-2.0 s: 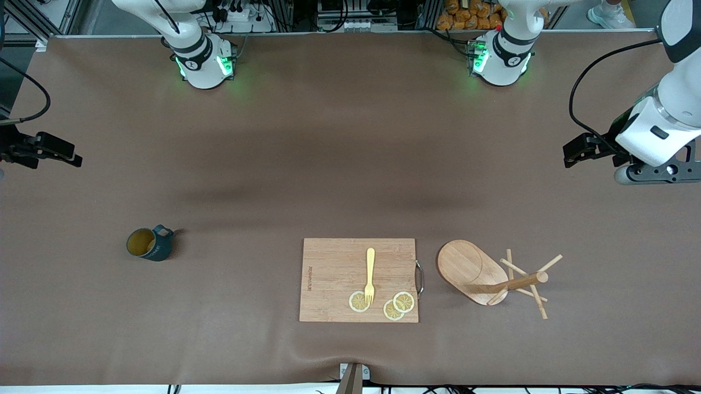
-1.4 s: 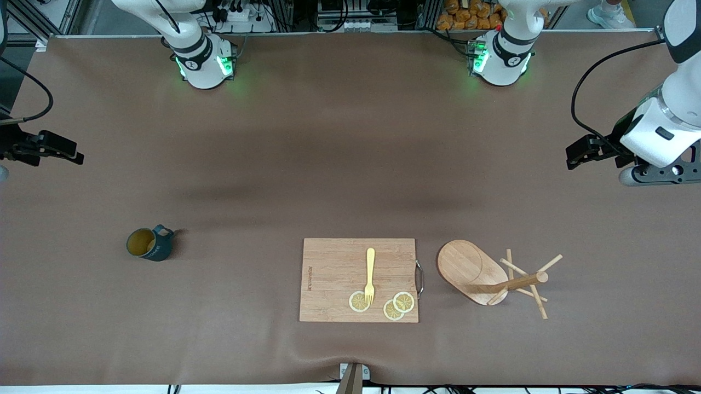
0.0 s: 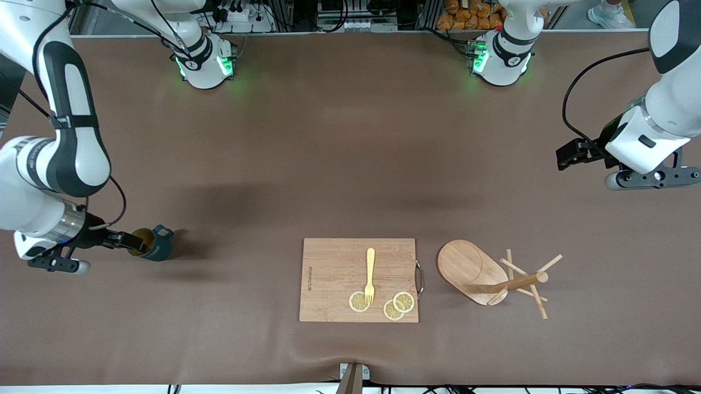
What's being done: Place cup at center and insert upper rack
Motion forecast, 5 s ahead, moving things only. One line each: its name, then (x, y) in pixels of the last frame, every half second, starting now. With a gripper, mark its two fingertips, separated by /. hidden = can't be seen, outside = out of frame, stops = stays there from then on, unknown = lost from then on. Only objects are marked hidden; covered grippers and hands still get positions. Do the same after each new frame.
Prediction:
dark teal cup: (151, 243) (151, 243) (151, 243) (151, 243) (151, 243) (154, 242) (155, 242) (176, 233) (220, 212) (275, 192) hidden
robot's left gripper: (561, 167)/(604, 165) (553, 170)/(595, 167) (549, 172)/(591, 169) (547, 172)/(589, 169) (546, 172)/(588, 169) (546, 172)/(588, 169) (548, 172)/(590, 169) (549, 172)/(591, 169) (551, 172)/(593, 169) stops
robot's right gripper: (114, 246)/(143, 250) (132, 244)/(155, 258) (138, 243)/(159, 260) (142, 243)/(162, 259) (150, 245)/(163, 255) (156, 248)/(158, 249) (156, 247)/(158, 248) (176, 239)/(177, 239) (226, 214)/(228, 215) (287, 184)/(289, 183) (326, 153)/(327, 152)

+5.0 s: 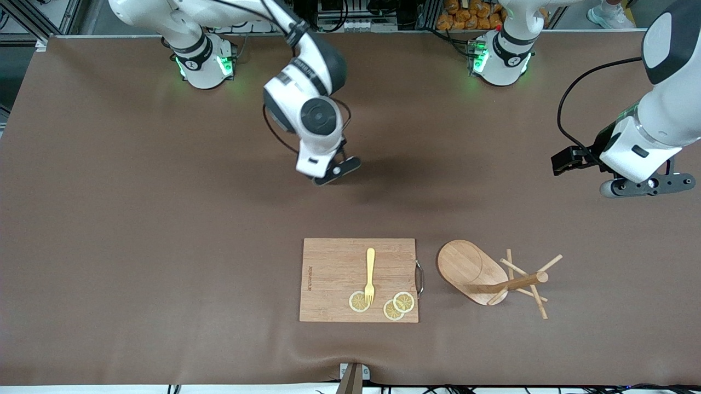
dark teal cup: hidden (339, 152) (352, 147) (359, 145) (364, 146) stops
robot's left gripper: (556, 172)/(598, 168) (559, 172)/(601, 168) (562, 173)/(604, 168) (566, 174)/(610, 169) (568, 174)/(612, 169) (566, 174)/(610, 169) (563, 175)/(606, 167) (557, 176)/(599, 165) (553, 176)/(593, 164) (546, 175)/(585, 162) (501, 168)/(535, 147)
robot's right gripper: (323, 155)/(324, 155) (341, 143)/(342, 141) (359, 133)/(360, 132) (363, 129)/(364, 128) (370, 132)/(370, 131) (372, 134)/(372, 133) (372, 137)/(373, 129) (373, 141)/(376, 121) (374, 141)/(379, 118) (312, 132)/(331, 104) (201, 135)/(239, 112)

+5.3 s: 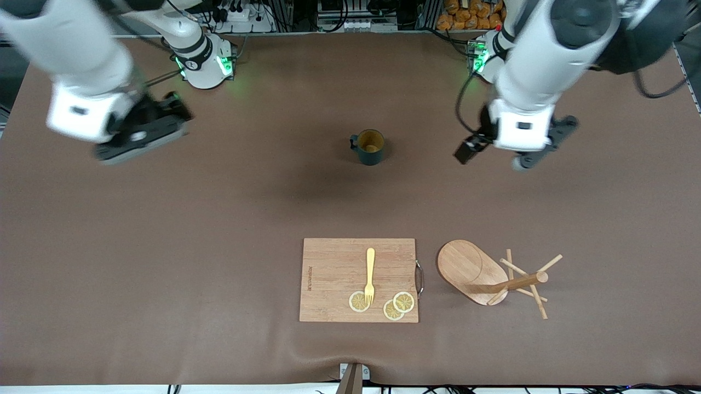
dark teal cup: (369, 147) (369, 147) (369, 147) (369, 147) (369, 147) (369, 147) (369, 148) (368, 150) (356, 159) (361, 182) (369, 207)
robot's left gripper: (463, 160)/(493, 135) (383, 151)/(404, 121) (349, 141)/(366, 114) (334, 143)/(347, 118) (343, 149)/(355, 126) (348, 151)/(358, 129) (354, 149)/(359, 137) (355, 148)/(358, 143) (338, 156)/(341, 150) (341, 176)/(343, 169) (351, 198)/(353, 190)
robot's right gripper: (138, 150)/(183, 131) (49, 161)/(99, 152) (41, 167)/(85, 161) (42, 175)/(84, 170) (42, 178)/(84, 173) (44, 178)/(85, 173) (46, 179)/(87, 174) (39, 183)/(81, 178) (28, 179)/(73, 175) (27, 176)/(72, 172) (33, 173)/(77, 168)

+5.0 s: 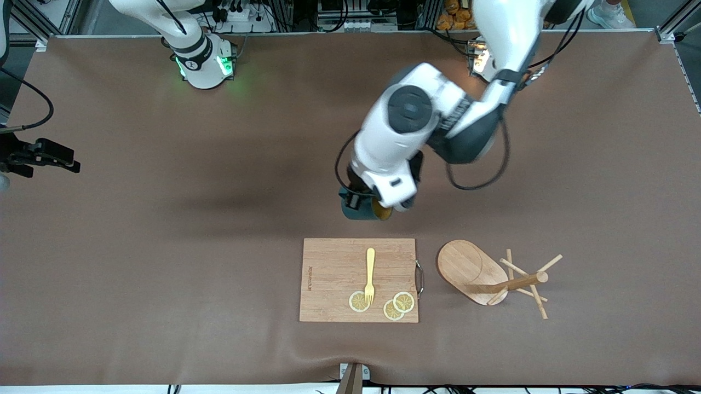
dark teal cup: (365, 205) (409, 233) (446, 252) (469, 247) (485, 245) (498, 252) (503, 258) (505, 260) (505, 263) stops
robot's left gripper: (348, 196)/(350, 188) (401, 225)/(403, 217) (446, 246)/(447, 237) (474, 237)/(475, 229) (496, 234)/(497, 227) (506, 242)/(506, 234) (513, 248)/(512, 241) (515, 250)/(515, 243) (513, 253)/(512, 241) (526, 264)/(521, 234) (529, 247)/(535, 222)

